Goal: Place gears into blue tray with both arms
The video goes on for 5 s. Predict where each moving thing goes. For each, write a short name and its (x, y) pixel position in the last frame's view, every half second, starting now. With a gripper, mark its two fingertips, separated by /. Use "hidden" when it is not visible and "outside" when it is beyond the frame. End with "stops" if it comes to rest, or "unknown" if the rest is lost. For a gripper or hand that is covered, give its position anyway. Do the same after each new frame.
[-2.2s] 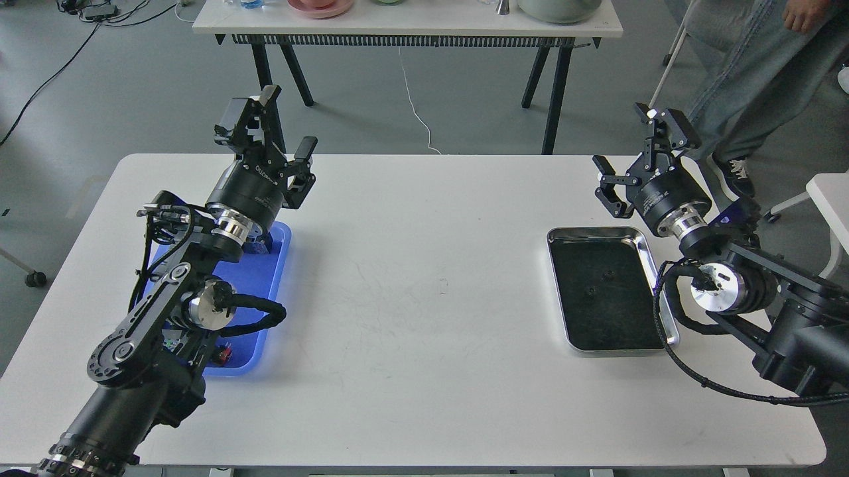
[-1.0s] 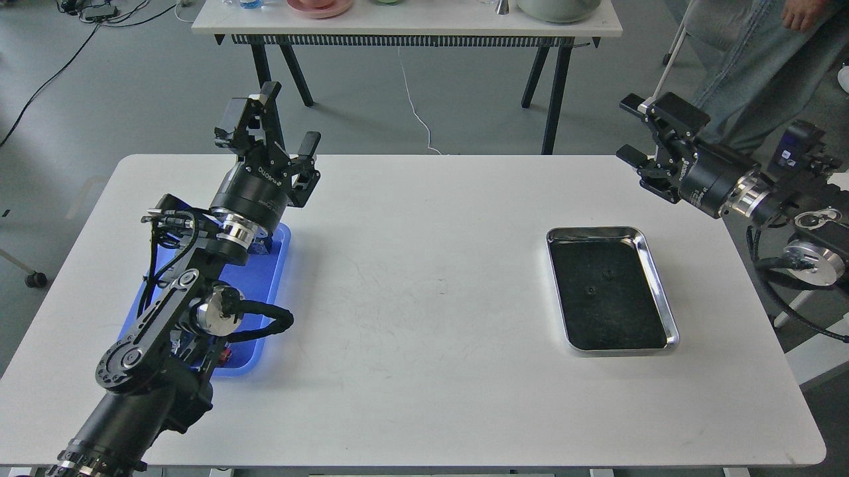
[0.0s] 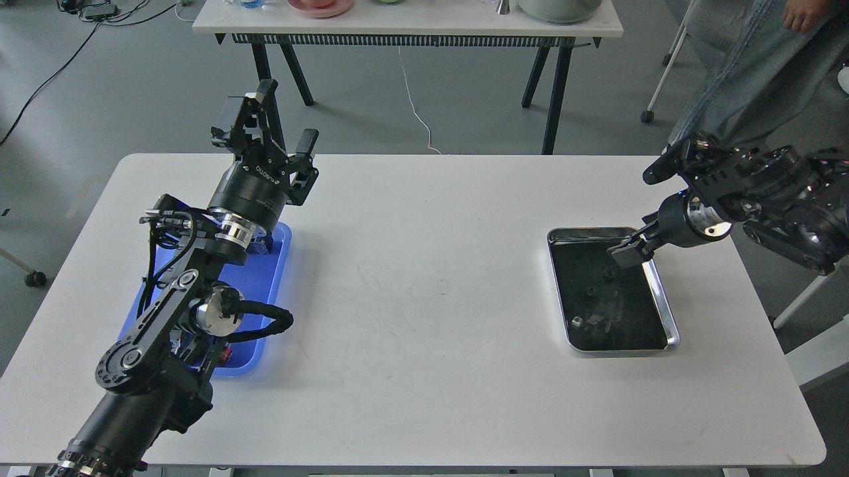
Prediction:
robot's left gripper: (271, 83)/(310, 127) (267, 81)/(307, 126) (266, 84)/(305, 128) (262, 84)/(302, 128) (258, 86)/(298, 130) (257, 88)/(298, 132) (257, 88)/(297, 132) (254, 87)/(295, 131) stops
robot's right gripper: (615, 251)/(641, 227) (605, 265)/(626, 245) (611, 277)/(631, 258) (604, 279)/(624, 260) (601, 284)/(621, 266) (600, 279)/(616, 264) (599, 282)/(611, 271) (602, 278)/(607, 274) (607, 252)/(613, 247) (496, 202)/(500, 196) (442, 251)/(446, 245)

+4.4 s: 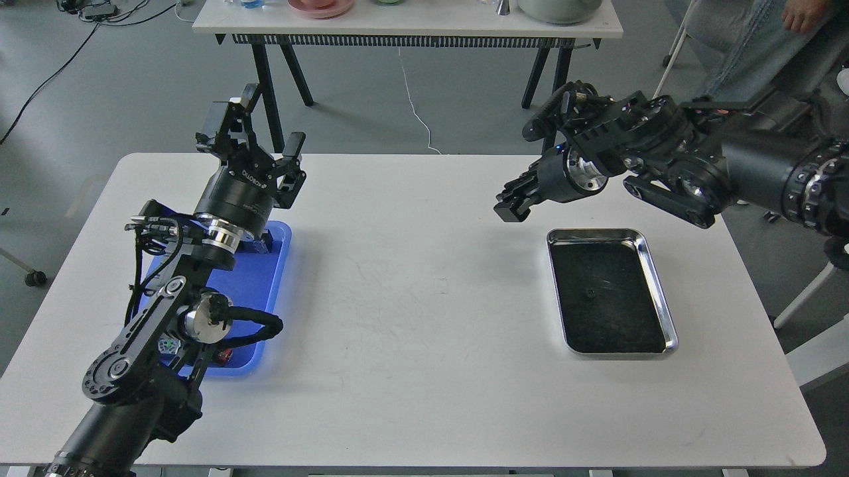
robot's left gripper: (255, 86)/(295, 130) (248, 86)/(290, 129) (244, 86)/(287, 130) (241, 86)/(284, 129) (239, 89)/(282, 132) (239, 90)/(282, 133) (238, 94)/(281, 137) (238, 94)/(281, 137) (237, 94)/(280, 137) (209, 72)/(257, 115) (307, 39)/(331, 84)
robot's right gripper: (517, 197)/(522, 192) (442, 243)/(447, 237) (429, 304)/(433, 297) (409, 312)/(412, 305) (407, 330)/(410, 321) (424, 327)/(427, 319) (426, 330)/(431, 319) (426, 332)/(434, 312) (412, 314)/(431, 271) (454, 200)/(488, 194) (602, 109)/(590, 157)

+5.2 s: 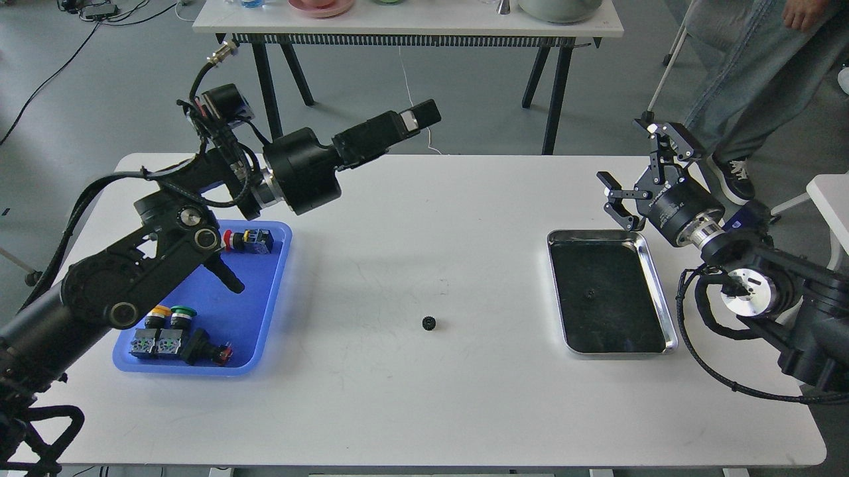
small black gear: (428, 323) (428, 323) (428, 323) hidden (428, 323) (429, 322) (432, 318) (434, 314) (356, 233) (277, 238) (221, 264)
robot's left gripper: (420, 97)/(406, 116) (524, 270)/(504, 211) (502, 308)/(487, 253) (471, 324)/(455, 274) (445, 334)/(432, 290) (439, 344)/(429, 313) (434, 334)/(427, 315) (429, 321)/(428, 317) (388, 229)/(386, 225) (252, 243)/(249, 238) (225, 261)/(220, 256)
robot's right gripper: (633, 119)/(601, 167) (712, 157)/(669, 199) (720, 155)/(675, 197) (721, 154)/(676, 196) (725, 153)/(680, 196) (729, 153)/(685, 196) (730, 153)/(686, 196) (733, 151)/(687, 194) (745, 145)/(698, 188) stops

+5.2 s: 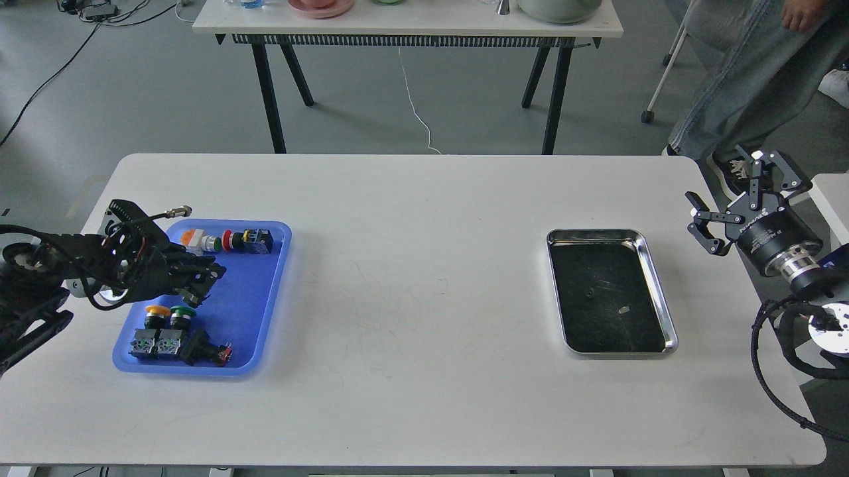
small black gear: (219, 272) (206, 282) stops
robot's left gripper: (221, 268)/(215, 263) (212, 279)/(200, 268) (211, 284)/(176, 253) (273, 81)/(241, 82) outside/(270, 4) outside/(268, 18) outside/(269, 24) outside/(269, 28) outside/(269, 27) outside/(264, 23) outside/(261, 24)
robot's right gripper: (739, 145)/(692, 189) (742, 144)/(695, 187) (742, 142)/(694, 186) (731, 139)/(686, 184) (625, 150)/(643, 183) (602, 258)/(636, 228) (581, 293)/(604, 260) (577, 297)/(598, 268) (587, 296)/(606, 270) (583, 304)/(596, 285) (588, 299)/(596, 288)

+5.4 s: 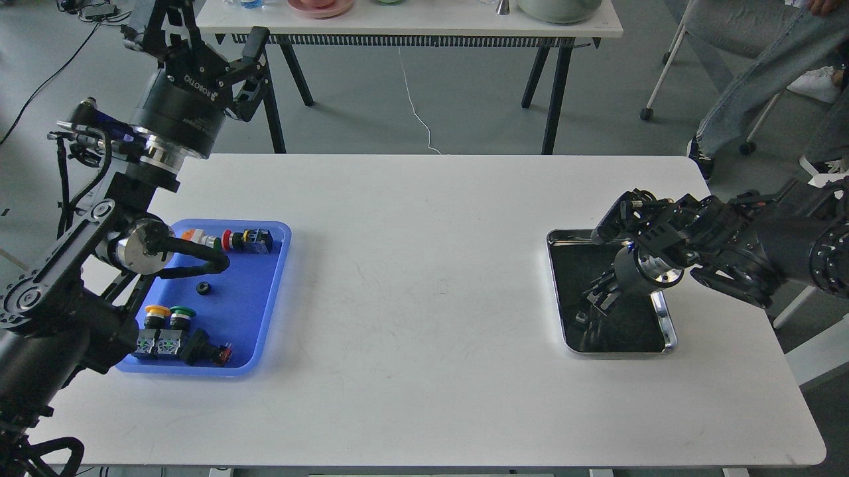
robot's left gripper: outside/(258, 25) outside/(258, 25) outside/(258, 24) outside/(256, 27) outside/(257, 28) outside/(261, 29) outside/(260, 30) outside/(251, 31) outside/(252, 33) outside/(245, 28) (302, 16)/(329, 63)
robot's right gripper: (590, 296)/(595, 290) (598, 288)/(602, 283) (544, 221)/(549, 215) (476, 255)/(480, 250) (456, 288)/(460, 283) (440, 296)/(445, 289) (437, 309)/(441, 300) (439, 322)/(444, 311) (440, 334)/(455, 297) (373, 257)/(406, 230) (548, 124)/(544, 169)

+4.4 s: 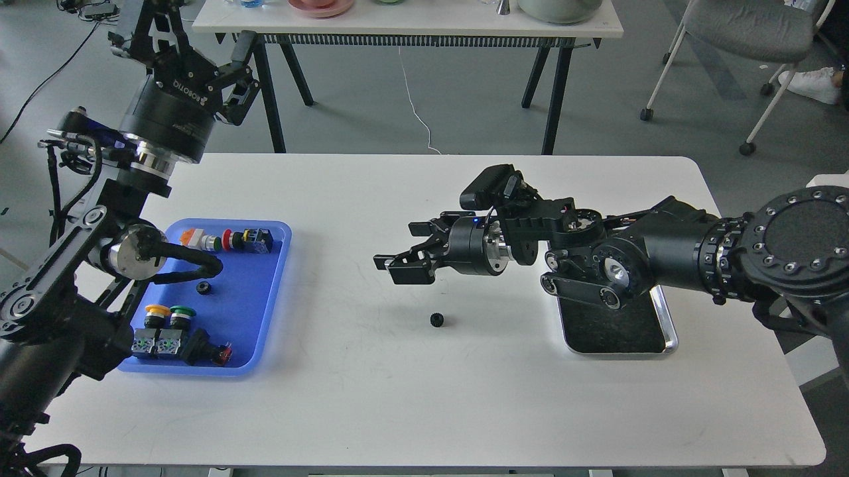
small black gear: (436, 319) (436, 319) (436, 319) hidden hidden (436, 319) (436, 319) (436, 319) (436, 319) (431, 295) (288, 252)
robot's left gripper: outside/(247, 30) outside/(305, 48) (481, 250)/(450, 213) (475, 315)/(462, 260) (452, 335)/(444, 288) (439, 336)/(431, 301) (436, 331)/(430, 308) (443, 333)/(437, 309) (441, 326)/(439, 316) (445, 309)/(444, 302) (286, 243)/(282, 236)
robot's right gripper: (381, 267)/(411, 234) (519, 133)/(525, 173) (711, 162)/(665, 202) (748, 192)/(700, 230) (751, 188)/(701, 226) (754, 186)/(705, 224) (754, 186)/(705, 224) (755, 186)/(705, 225) (755, 186)/(705, 225) (757, 186)/(707, 224) (756, 179)/(705, 217)

